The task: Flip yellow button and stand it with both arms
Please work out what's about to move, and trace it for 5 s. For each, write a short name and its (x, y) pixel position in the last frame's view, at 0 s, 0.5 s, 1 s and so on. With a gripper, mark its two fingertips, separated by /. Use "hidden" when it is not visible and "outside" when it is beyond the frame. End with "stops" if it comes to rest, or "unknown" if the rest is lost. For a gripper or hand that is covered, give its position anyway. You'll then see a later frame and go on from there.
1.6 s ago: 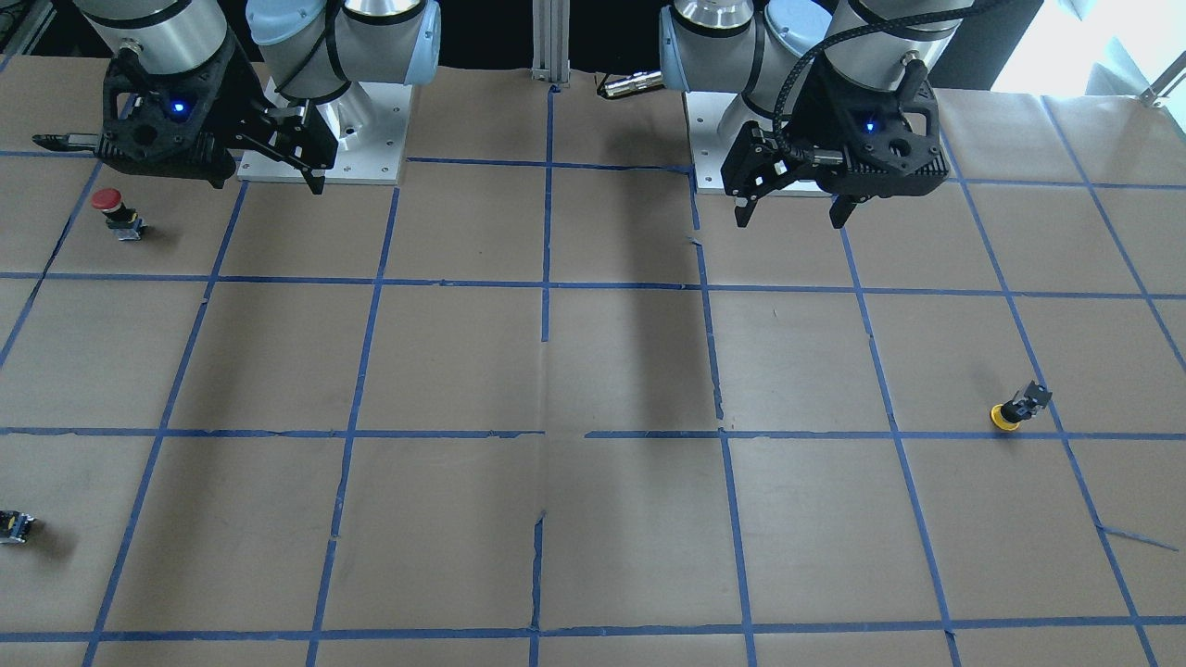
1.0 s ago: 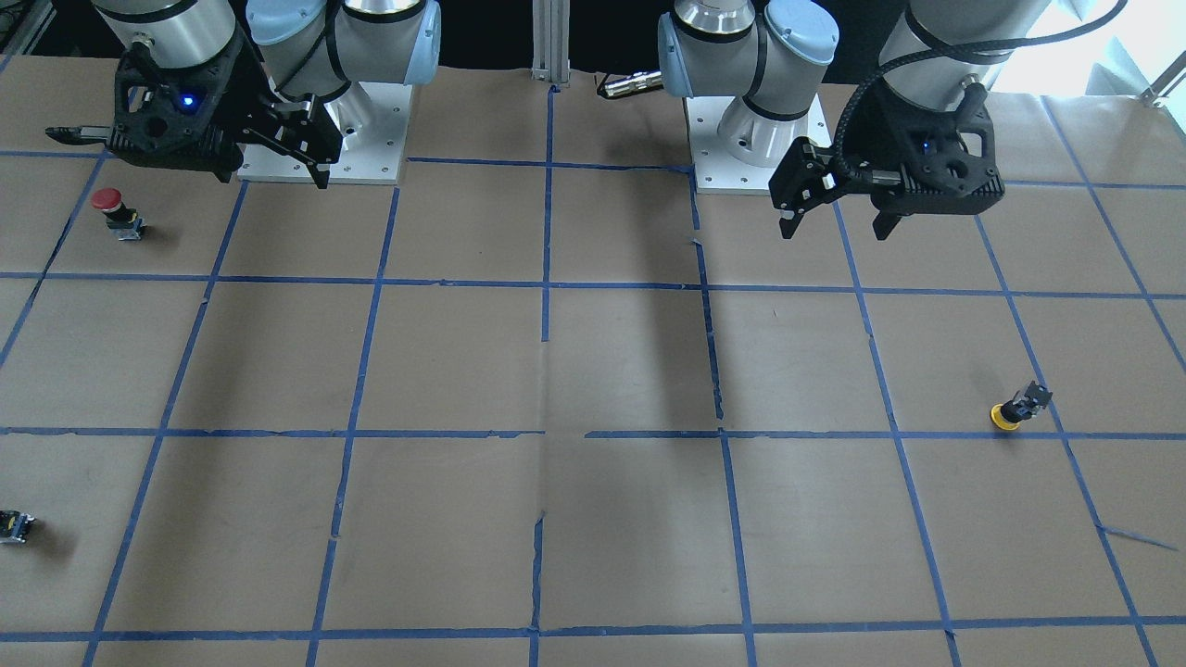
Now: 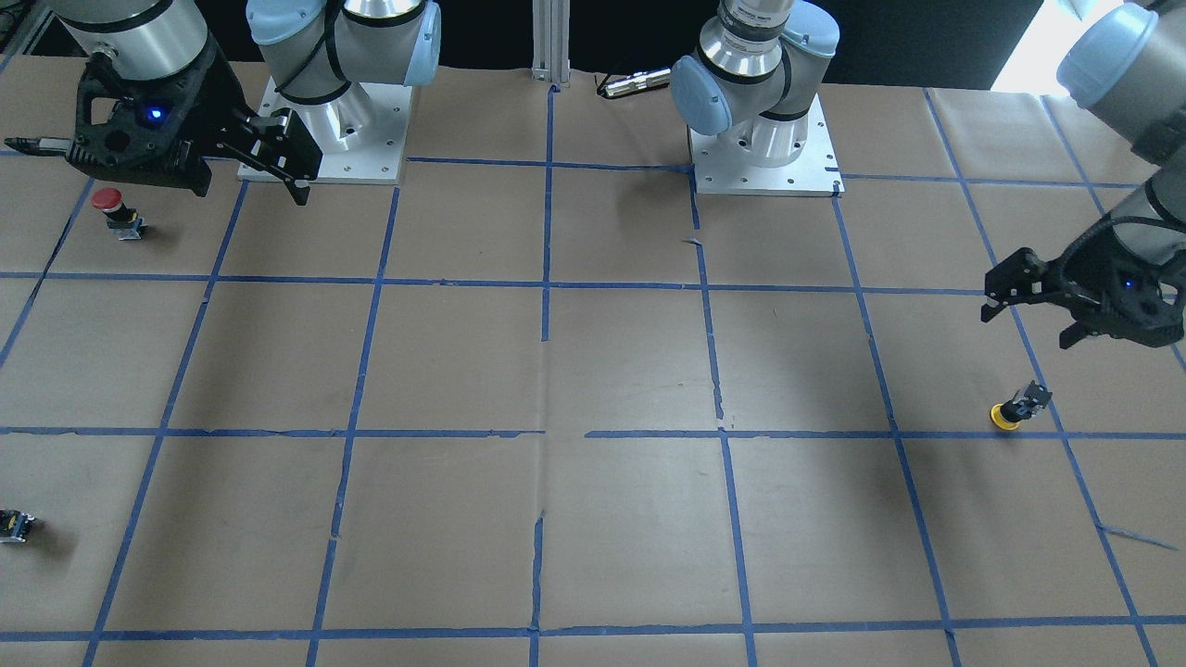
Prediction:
yellow push button: (1019, 406) (1019, 406) (1019, 406) (1016, 406) (1010, 396) (911, 349) (765, 274) (615, 188) (575, 170) (563, 169) (554, 168)
robot's left gripper: (1053, 340)/(981, 316) (1085, 407)/(1018, 374) (1061, 410)/(1001, 375) (1042, 400)/(1013, 381) (1042, 400)/(1020, 386) (944, 342)/(926, 325) (782, 272)/(774, 253) (630, 178)/(626, 154) (573, 158)/(572, 132) stops
robot's right gripper: (300, 198)/(210, 190) (298, 199)/(207, 190) (296, 199)/(205, 189) (297, 198)/(206, 189) (301, 196)/(211, 187) (304, 195)/(214, 187) (328, 201)/(252, 179) (388, 219)/(341, 180) (382, 232)/(370, 179) (428, 205)/(415, 151) (483, 192)/(459, 142)

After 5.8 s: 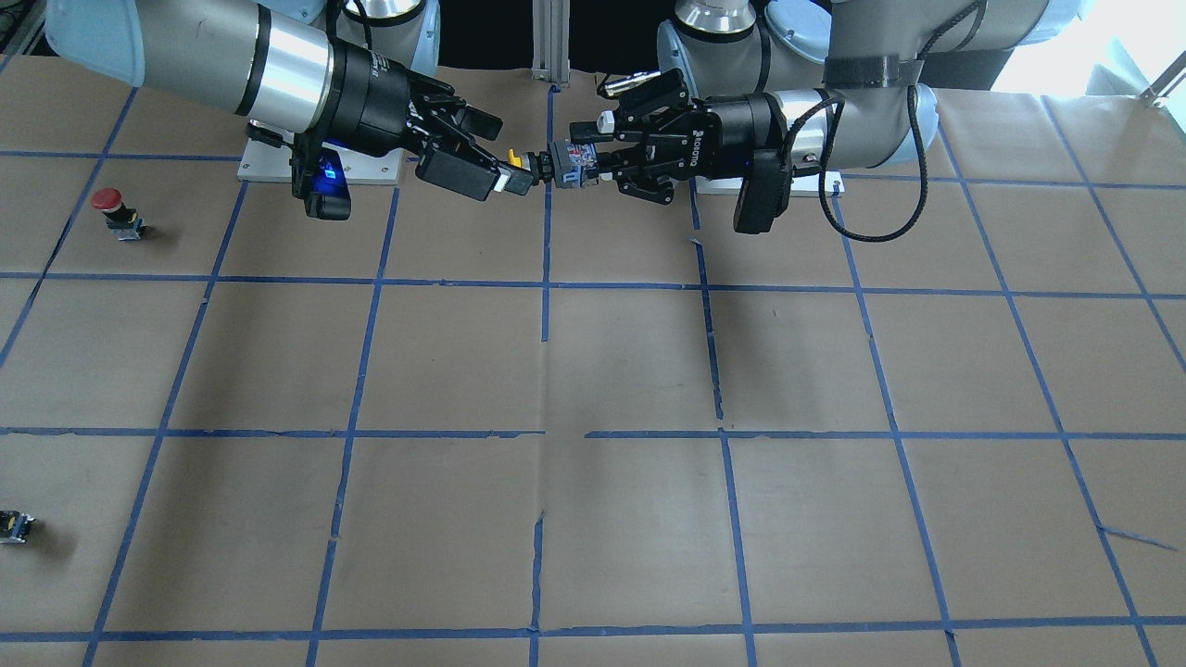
yellow push button: (554, 167) (551, 164) (549, 162) (487, 186) (397, 222) (308, 258) (210, 299) (109, 342) (60, 364) stops
robot's left gripper: (568, 161)/(567, 134) (568, 160)/(567, 133) (568, 157)/(567, 131) (576, 175)/(575, 113) (593, 175)/(584, 109) (658, 225)/(620, 177) (770, 245)/(707, 217) (845, 214)/(760, 207) (879, 190)/(787, 199) (869, 199)/(779, 208) (868, 201)/(779, 209)
robot's right gripper: (526, 182)/(498, 132) (529, 180)/(508, 142) (528, 175)/(516, 152) (522, 190)/(510, 166) (427, 233)/(418, 209) (302, 268)/(281, 252) (193, 322)/(163, 312) (112, 362)/(78, 355) (42, 369)/(8, 359) (52, 367)/(19, 355) (57, 368)/(24, 356)

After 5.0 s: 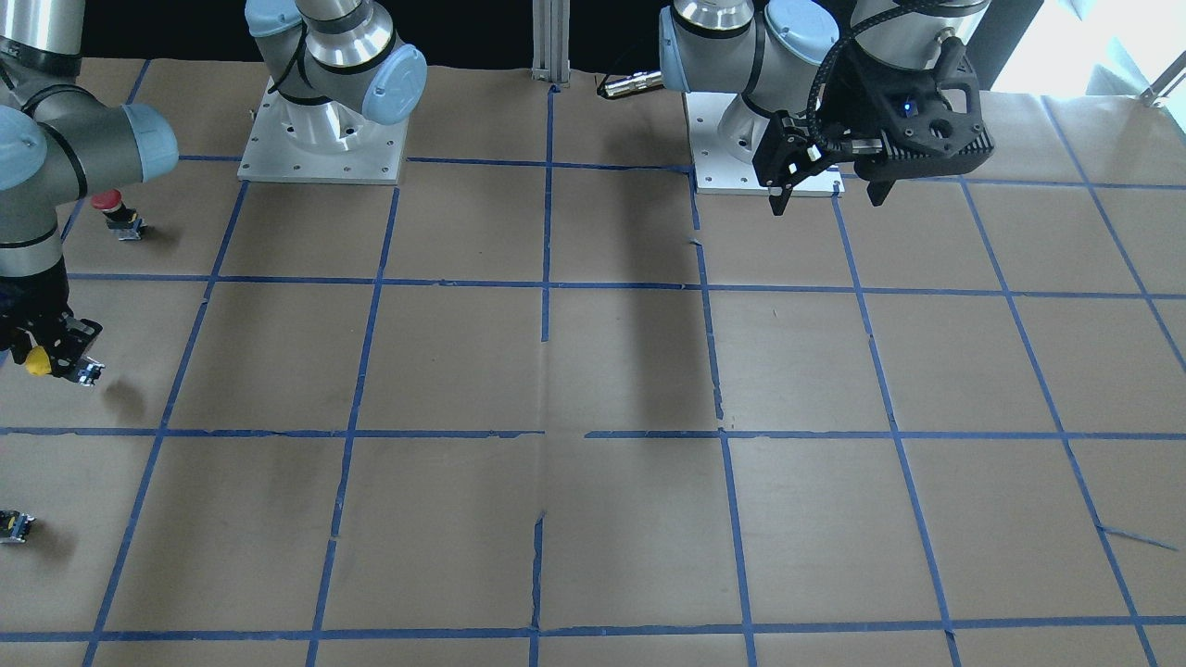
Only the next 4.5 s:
robot's right gripper: (57, 369)/(25, 357) (60, 368)/(27, 356) (71, 364)/(37, 351) (93, 362)/(20, 335) (83, 335)/(3, 311) (104, 270)/(14, 252) (202, 185)/(108, 174) (289, 168)/(198, 165) (332, 177)/(243, 174) (333, 177)/(244, 174)

